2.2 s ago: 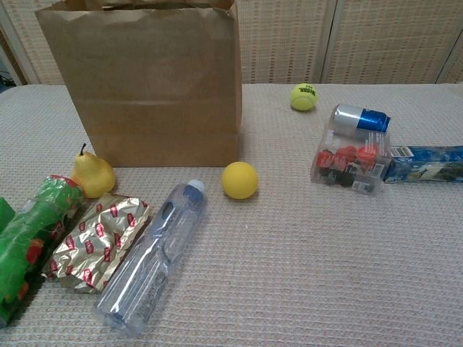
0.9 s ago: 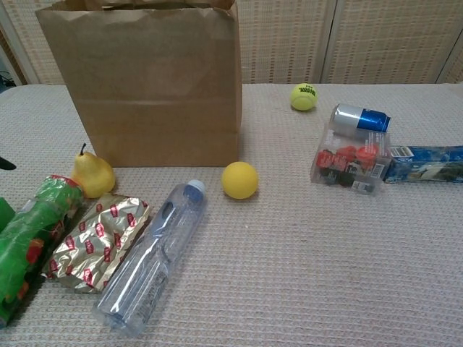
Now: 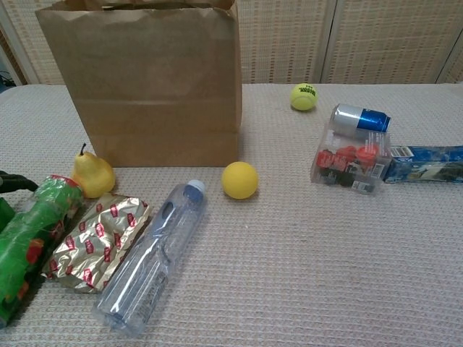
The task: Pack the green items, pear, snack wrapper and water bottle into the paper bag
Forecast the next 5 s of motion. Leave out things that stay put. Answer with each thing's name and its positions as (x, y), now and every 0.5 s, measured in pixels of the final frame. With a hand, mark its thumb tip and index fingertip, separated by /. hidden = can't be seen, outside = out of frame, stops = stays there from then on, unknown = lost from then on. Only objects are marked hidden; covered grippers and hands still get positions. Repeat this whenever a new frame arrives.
green block: (4, 213) hidden hidden hidden hidden (170, 4) hidden hidden hidden hidden hidden
left robot hand: (0, 246)/(38, 189) outside outside outside outside outside outside outside outside (4, 236)/(82, 227) (18, 226)/(86, 218)

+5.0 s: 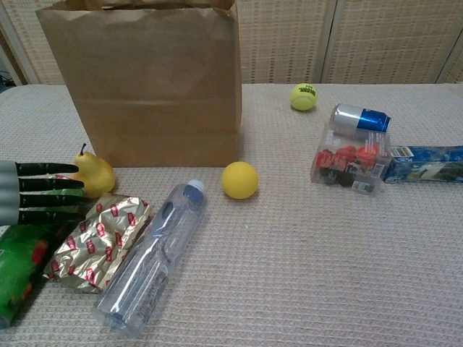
green chip tube: (35, 244) (29, 246) (20, 218) (14, 189) hidden hidden (149, 5) hidden hidden hidden hidden
left robot hand: (18, 226)/(86, 218) (8, 229)/(74, 222) (3, 218)/(55, 210) (0, 199)/(41, 189) outside outside outside (163, 12)/(200, 0) outside outside (35, 181)/(89, 119)

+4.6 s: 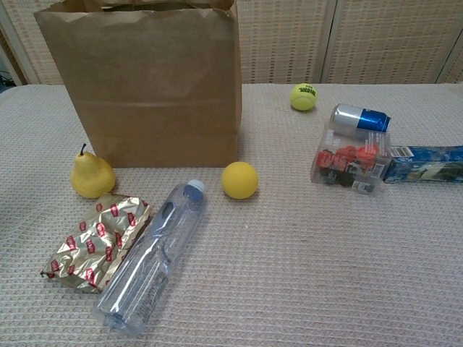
yellow pear: (93, 176) (93, 176) (93, 176) (93, 176) (88, 179) (35, 123) (4, 90) hidden (142, 4) hidden hidden
left robot hand: outside (35, 181)/(89, 119) (104, 189)/(159, 142) (105, 184)/(156, 147) (75, 194)/(111, 175) (28, 130)/(48, 111) (0, 93)/(9, 73) outside (140, 0)/(166, 0) (123, 0)/(169, 0) outside

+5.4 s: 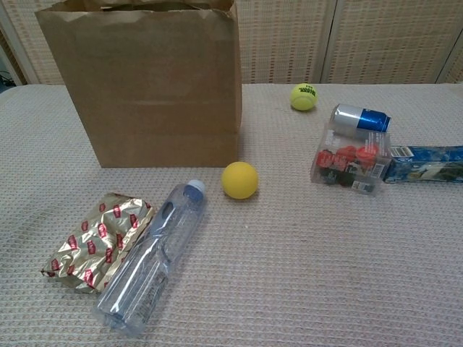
gold and red snack wrapper: (99, 243) (99, 243) (99, 243) (99, 243) (100, 243) (103, 241) (115, 232) (104, 217) (86, 201) (16, 98) hidden
left robot hand: outside (0, 235)/(21, 156) (17, 273)/(59, 197) (43, 287)/(80, 214) (65, 290)/(99, 217) (90, 286)/(122, 213) (107, 276)/(136, 208) (97, 245)/(120, 196) (80, 209)/(97, 181) (0, 112)/(7, 81) outside

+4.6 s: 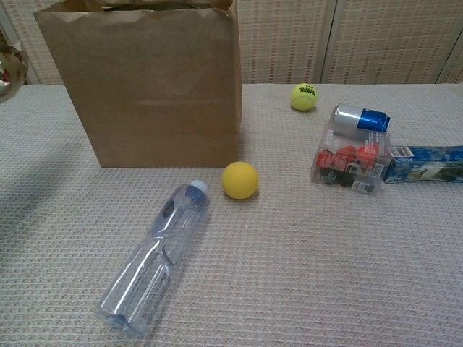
gold and red snack wrapper: (9, 70) hidden (141, 1) (176, 14) hidden hidden hidden hidden hidden hidden hidden
clear plastic water bottle: (154, 261) (154, 261) (154, 261) (154, 261) (154, 261) (154, 261) (154, 261) (154, 261) (154, 261) (164, 257) (148, 256)
left robot hand: outside outside (156, 0)/(177, 0) outside outside (17, 30)/(54, 1) (37, 151)/(102, 126) (81, 244)/(161, 234) (118, 257)/(194, 261) (137, 268)/(211, 278) (123, 276)/(188, 285)

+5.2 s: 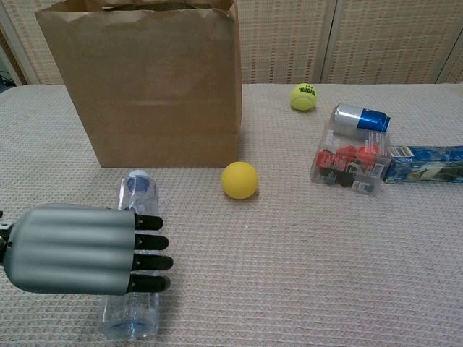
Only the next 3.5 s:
clear plastic water bottle: (134, 257) (56, 176) (30, 5) (115, 5) (163, 12) hidden hidden hidden
left robot hand: (109, 278)/(168, 284) (33, 196)/(94, 181) outside outside outside outside (42, 0)/(87, 0) outside

